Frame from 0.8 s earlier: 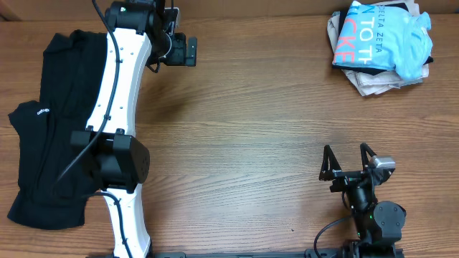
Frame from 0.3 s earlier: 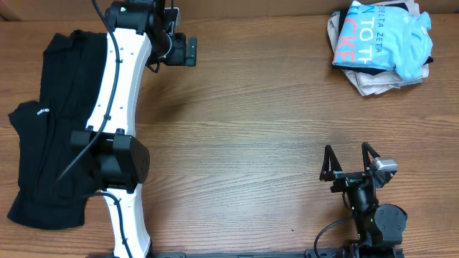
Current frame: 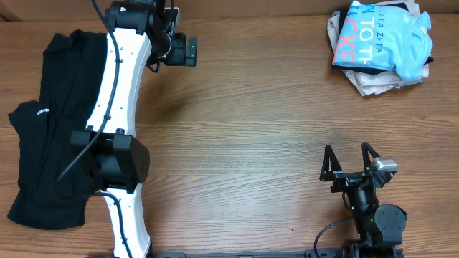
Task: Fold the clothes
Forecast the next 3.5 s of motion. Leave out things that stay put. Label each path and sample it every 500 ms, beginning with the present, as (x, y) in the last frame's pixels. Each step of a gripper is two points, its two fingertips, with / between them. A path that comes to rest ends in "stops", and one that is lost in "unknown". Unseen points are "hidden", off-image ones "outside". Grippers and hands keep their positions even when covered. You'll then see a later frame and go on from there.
robot's left gripper: (160, 60)/(194, 59) (159, 60)/(194, 59) (122, 123)/(164, 122) (103, 127)/(150, 129) (122, 144)/(162, 147) (124, 152)/(162, 152) stops

